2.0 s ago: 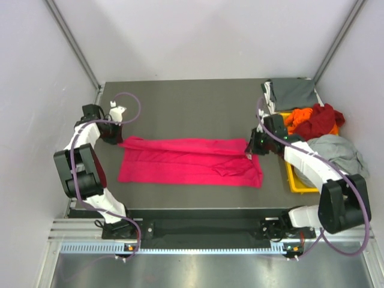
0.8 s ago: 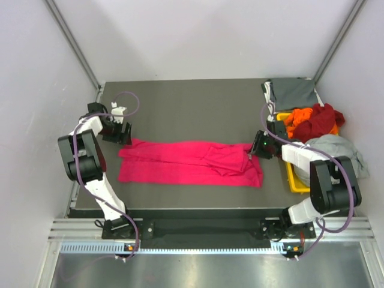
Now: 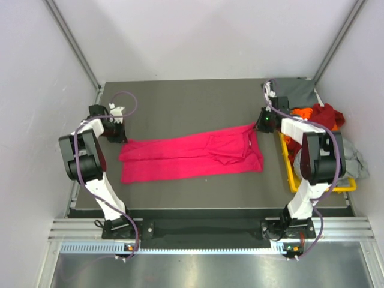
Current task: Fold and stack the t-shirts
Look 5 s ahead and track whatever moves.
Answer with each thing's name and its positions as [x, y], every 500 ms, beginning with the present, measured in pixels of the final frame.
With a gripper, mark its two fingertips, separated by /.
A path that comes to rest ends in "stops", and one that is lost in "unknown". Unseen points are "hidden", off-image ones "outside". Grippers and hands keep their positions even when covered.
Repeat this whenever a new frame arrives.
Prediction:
pink t-shirt: [194, 155] [194, 155] [194, 155] [190, 156] [198, 153] [204, 151] [204, 150] [207, 142] stops
robot's left gripper: [128, 142]/[128, 142] [112, 140]/[119, 139] [130, 140]/[136, 141] [133, 158]/[133, 158] [157, 186]/[157, 187] [168, 187]/[169, 191] [147, 169]/[152, 175] [156, 171]/[160, 177] [164, 173]/[168, 179] [165, 172]/[169, 180] [168, 173]/[170, 181]
robot's right gripper: [254, 129]/[255, 129] [258, 131]/[269, 133] [257, 167]/[265, 169] [254, 149]/[254, 149] [242, 109]/[243, 109] [241, 101]/[247, 103] [240, 110]/[248, 114] [233, 95]/[233, 95] [237, 96]/[248, 103] [222, 172]/[235, 174] [223, 190]/[223, 190]

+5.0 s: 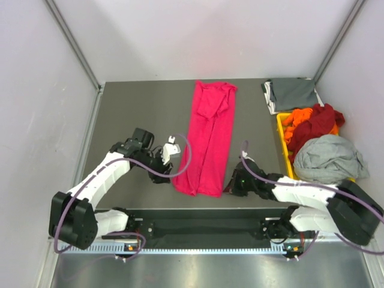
pink t-shirt: [208, 139] [208, 139] [208, 139] [213, 140] [215, 140] [215, 139] [214, 129] [214, 121] stops
robot's left gripper: [168, 174]/[171, 182] [181, 180]/[180, 191] [179, 181]/[177, 193] [187, 182]/[183, 194] [195, 185]/[191, 196] [197, 196]/[197, 196] [195, 152]/[195, 152] [194, 125]/[194, 125] [194, 119]/[197, 122] [193, 122]/[195, 129] [198, 129]/[198, 129]
robot's right gripper: [224, 190]/[224, 190] [229, 188]/[237, 192] [218, 194]/[218, 194] [238, 195]/[239, 195] [237, 194]/[241, 196] [238, 195]/[238, 195] [236, 164]/[237, 164] [232, 129]/[232, 129] [231, 122]/[236, 124] [235, 119]/[242, 121] [233, 137]/[236, 138]

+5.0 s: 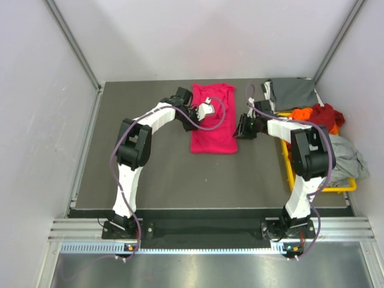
pink t-shirt: [214, 119] [214, 117] [214, 118] [214, 118] [214, 119] [213, 125] [212, 139] [212, 140] [212, 140] [206, 152] [205, 145]
robot's left gripper: [198, 130]/[198, 130] [197, 121]/[197, 121] [195, 119]/[198, 127] [193, 151]/[195, 160] [195, 152]/[195, 152] [187, 160]/[187, 160] [180, 173]/[182, 185] [185, 171]/[185, 183] [186, 173]/[186, 173] [179, 179]/[179, 179] [179, 137]/[179, 137]
robot's right gripper: [233, 137]/[237, 138] [234, 136]/[234, 136] [236, 136]/[243, 138] [231, 149]/[237, 151] [233, 150]/[234, 150] [236, 164]/[236, 164] [238, 179]/[246, 180] [229, 178]/[234, 180] [231, 180]/[231, 180] [234, 187]/[234, 187] [232, 141]/[232, 141]

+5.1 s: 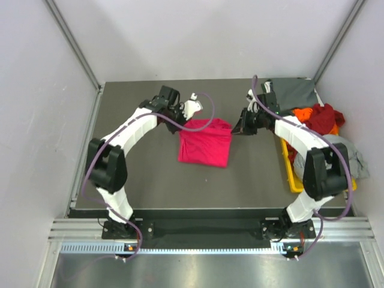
robot's left gripper: [181, 129]/[181, 129] [183, 122]/[183, 122] [168, 116]/[175, 121] [171, 153]/[179, 157] [178, 150]/[182, 152] [180, 153]/[180, 153] [177, 153]/[178, 154] [175, 152]/[179, 154] [179, 155]/[179, 155] [177, 157]/[177, 157] [176, 158]/[179, 159]
robot's right gripper: [232, 133]/[232, 133] [230, 126]/[231, 126] [235, 121]/[243, 123] [199, 108]/[208, 106] [188, 120]/[195, 118] [186, 116]/[186, 116] [183, 112]/[190, 111] [224, 113]/[233, 113] [223, 121]/[228, 122] [226, 117]/[226, 118] [225, 116]/[232, 118]

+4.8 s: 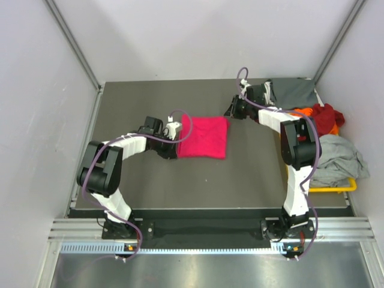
pink t-shirt: [203, 137] [203, 137] [203, 137] [203, 136] [214, 128] [231, 118] [248, 110] [262, 101] [274, 95] [284, 90] [291, 89]
robot's left gripper: [177, 157]/[177, 157] [174, 147]/[177, 149] [178, 141]/[181, 142] [174, 138]/[182, 141] [155, 128]/[164, 132] [149, 132]/[158, 137] [147, 132]/[157, 137] [146, 128]/[155, 133] [146, 129]/[155, 134] stops
robot's right gripper: [225, 115]/[227, 115] [229, 127]/[237, 129] [219, 136]/[228, 139] [220, 138]/[220, 138] [232, 117]/[232, 117] [252, 108]/[252, 108] [266, 101]/[266, 101] [277, 87]/[277, 87] [286, 81]/[286, 81] [298, 77]/[298, 77] [310, 78]/[311, 78]

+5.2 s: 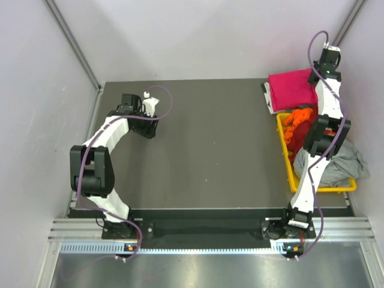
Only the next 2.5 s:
robot's left gripper: [145, 131]/[155, 136] [145, 132]/[155, 137] [140, 139]/[152, 147] [137, 156]/[151, 164] [134, 158]/[149, 166] [132, 158]/[147, 166]
robot's right gripper: [314, 82]/[314, 82] [303, 85]/[323, 88] [287, 101]/[310, 104] [262, 142]/[283, 145] [264, 151]/[285, 154] [264, 151]/[285, 154]

